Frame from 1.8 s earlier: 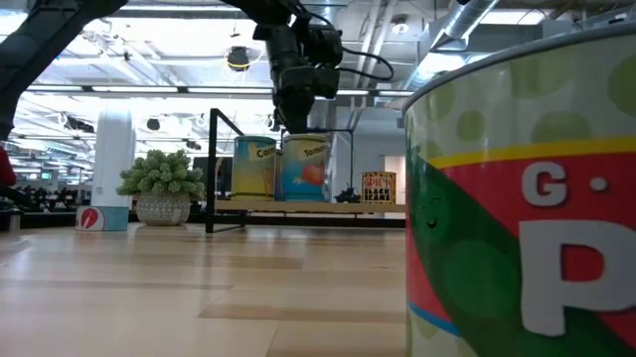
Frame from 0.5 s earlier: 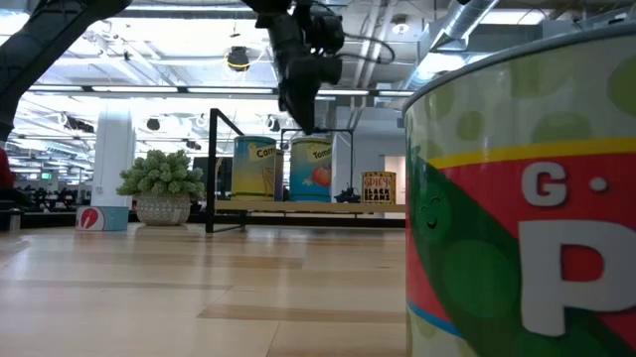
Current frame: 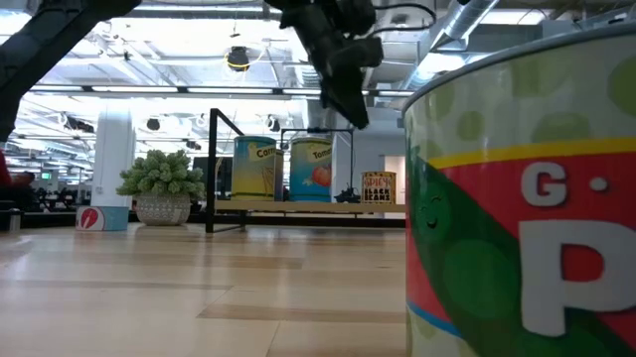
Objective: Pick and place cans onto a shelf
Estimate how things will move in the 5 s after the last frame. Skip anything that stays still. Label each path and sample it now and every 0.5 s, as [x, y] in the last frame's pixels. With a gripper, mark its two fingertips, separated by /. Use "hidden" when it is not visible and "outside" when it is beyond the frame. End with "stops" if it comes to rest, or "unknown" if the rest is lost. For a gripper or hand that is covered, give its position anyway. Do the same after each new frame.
robot's left gripper: [362, 125]/[364, 123] [342, 145]/[344, 145] [331, 148]/[333, 148] [333, 115]/[335, 113] [237, 101]/[237, 97] [132, 141]/[135, 140] [101, 179]/[102, 181] [104, 188]/[107, 191] [98, 206]/[104, 210] [96, 218]/[100, 225] [115, 219]/[116, 221]
robot's right gripper: [459, 3]/[462, 6] [459, 3]/[462, 6] [459, 3]/[462, 6] [459, 3]/[462, 6] [459, 3]/[462, 6] [454, 10]/[457, 12] [448, 15]/[451, 18] stops

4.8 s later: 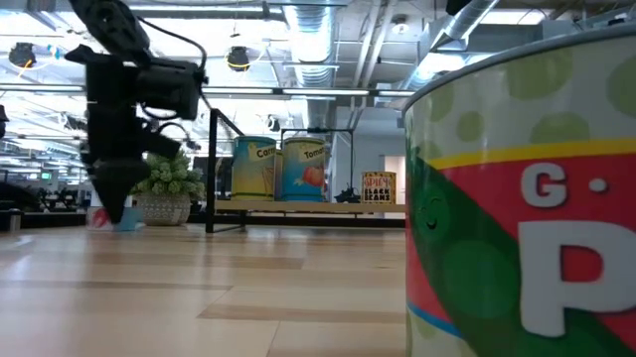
short blue and white can: [111, 218] [103, 191] [133, 149] [298, 78] [379, 128] [393, 170] [390, 187] [392, 193] [392, 193] [390, 191] [387, 184]
robot's left gripper: [109, 218]/[112, 224] [100, 222]/[100, 222] [123, 129]/[123, 129] [307, 56]/[307, 56] [383, 119]/[383, 119] [398, 162]/[398, 162] [395, 177]/[395, 177] [394, 187]/[395, 188] [389, 155]/[391, 155] [364, 180]/[366, 181] [365, 184]/[366, 186]
robot's right gripper: [448, 14]/[452, 17] [449, 14]/[452, 17] [448, 14]/[451, 17] [454, 7]/[457, 10] outside outside stops

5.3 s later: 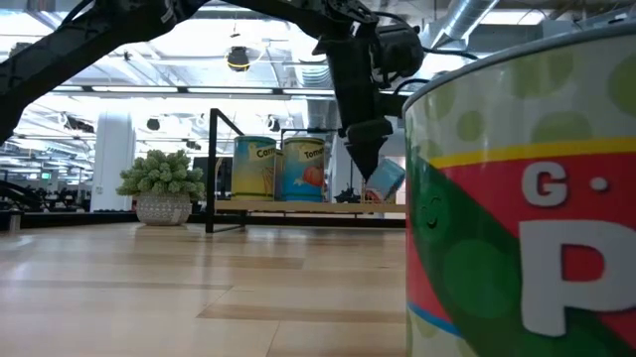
short blue and white can: [385, 179] [386, 185] [387, 191] [391, 192] [397, 193] [404, 193] stops
robot's left gripper: [370, 182]/[372, 183] [385, 173]/[388, 175] [361, 165]/[362, 165] [380, 187]/[381, 188] [376, 182]/[377, 183] [395, 176]/[398, 178] [311, 94]/[311, 92] [215, 21]/[216, 20] [194, 53]/[197, 52] [211, 53]/[214, 52] [219, 46]/[222, 45]
robot's right gripper: outside outside outside outside outside outside outside [419, 55]/[421, 56] [397, 125]/[398, 126] [402, 165]/[403, 166] [404, 180]/[405, 180]

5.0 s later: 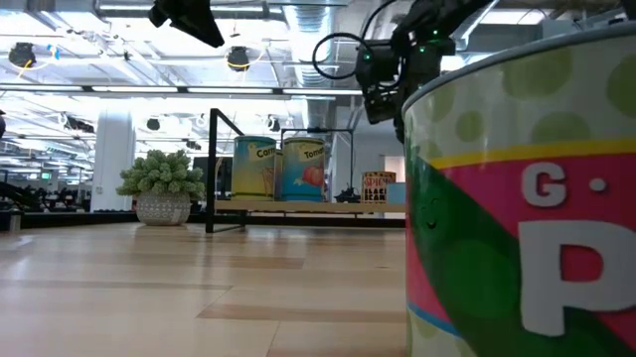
robot's right gripper: [404, 180]/[405, 180] [396, 184]/[397, 185] [408, 193]/[408, 193] [423, 196]/[424, 195] [419, 195]/[420, 195] [416, 192]/[418, 191] [415, 150]/[417, 151] [412, 107]/[410, 112] [433, 145]/[435, 152] [450, 192]/[454, 203] [447, 245]/[453, 250]

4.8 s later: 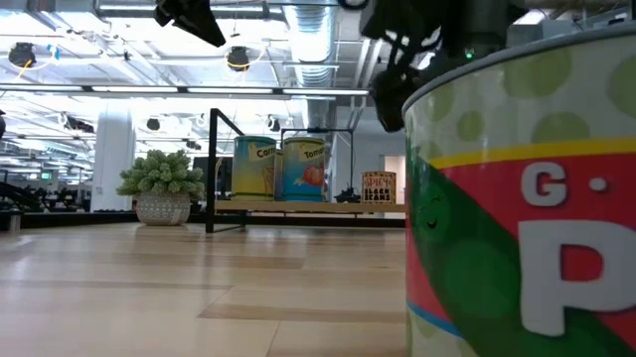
yellow can: hidden [408, 234] hidden hidden hidden hidden hidden [417, 193] [418, 193] [420, 193] hidden
robot's right gripper: [445, 214]/[451, 223] [433, 243]/[440, 247] [420, 152]/[420, 152] [429, 135]/[429, 135] [428, 165]/[428, 165] [424, 176]/[423, 176] [424, 176]/[423, 175] [418, 174]/[418, 173] [420, 181]/[420, 181] [425, 187]/[425, 187] [437, 188]/[437, 187]

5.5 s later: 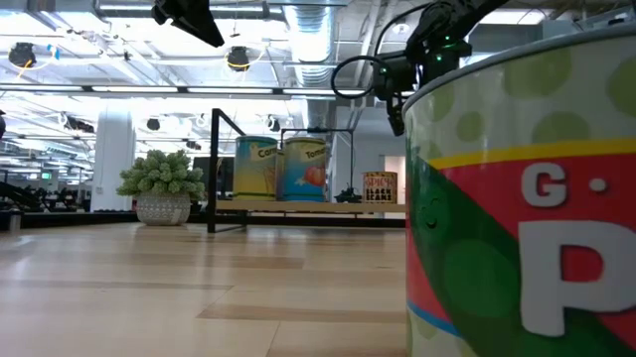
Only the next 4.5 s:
robot's right gripper: [447, 188]/[446, 187] [437, 176]/[436, 175] [402, 152]/[403, 151] [405, 186]/[405, 185] [396, 185]/[397, 184] [397, 152]/[400, 153] [424, 119]/[421, 129] [450, 65]/[457, 92] outside/[426, 47] outside/[424, 108]

